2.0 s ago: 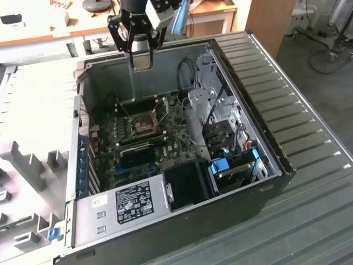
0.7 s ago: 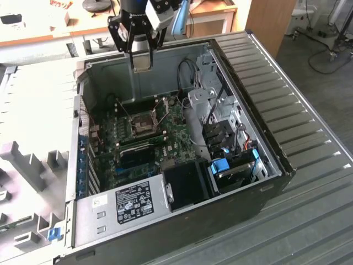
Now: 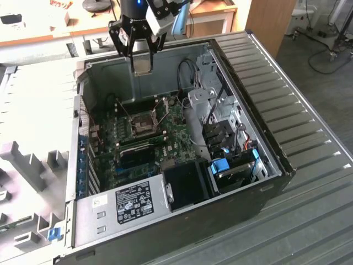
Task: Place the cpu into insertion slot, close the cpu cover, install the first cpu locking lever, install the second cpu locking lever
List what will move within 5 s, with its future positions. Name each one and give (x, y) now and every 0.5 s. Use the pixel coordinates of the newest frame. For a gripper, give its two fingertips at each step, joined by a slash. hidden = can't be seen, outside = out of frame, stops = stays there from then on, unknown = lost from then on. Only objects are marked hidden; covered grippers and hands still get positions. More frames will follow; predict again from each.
square silver CPU: (142, 67) (143, 70) (143, 72) (143, 73) (143, 74) (143, 74) (143, 75) (143, 75) (143, 76) (144, 78) (144, 80)
black two-finger gripper: (133, 72)/(152, 69) (133, 75)/(152, 72) (134, 77)/(152, 74) (134, 77)/(152, 75) (134, 78)/(152, 75) (134, 79)/(152, 76) (134, 79)/(152, 77) (134, 80)/(153, 77) (134, 80)/(153, 78) (134, 82)/(153, 79) (135, 84)/(154, 82)

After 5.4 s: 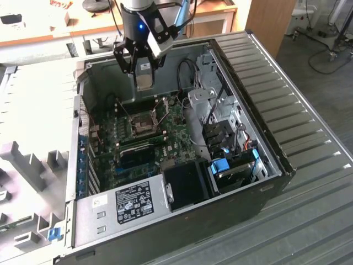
square silver CPU: (145, 82) (145, 83) (145, 84) (145, 85) (146, 87) (146, 88) (146, 88) (146, 89) stops
black two-finger gripper: (136, 86)/(154, 83) (136, 87)/(154, 85) (136, 88)/(154, 85) (137, 89)/(154, 86) (137, 91)/(154, 88) (137, 91)/(154, 89) (137, 92)/(154, 89) (137, 93)/(154, 90) stops

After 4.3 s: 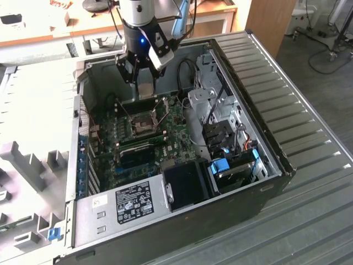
square silver CPU: (146, 91) (146, 92) (145, 93) (145, 94) (145, 95) (144, 97) (144, 100) (143, 101) stops
black two-finger gripper: (137, 94)/(154, 92) (137, 95)/(154, 93) (137, 97)/(154, 94) (137, 98)/(154, 95) (136, 99)/(154, 96) (136, 100)/(153, 98) (135, 103)/(152, 100) (135, 104)/(152, 102) stops

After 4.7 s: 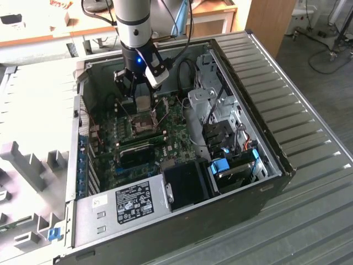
square silver CPU: (143, 103) (143, 104) (143, 104) (143, 105) (143, 106) (143, 107) (143, 108) (143, 109) (143, 110) (143, 112) (143, 113)
black two-finger gripper: (135, 107)/(152, 104) (135, 107)/(152, 104) (135, 108)/(152, 105) (135, 108)/(152, 106) (135, 109)/(152, 106) (135, 110)/(152, 107) (135, 112)/(152, 109) (135, 113)/(151, 110) (135, 114)/(151, 111) (135, 115)/(151, 112) (135, 117)/(151, 114)

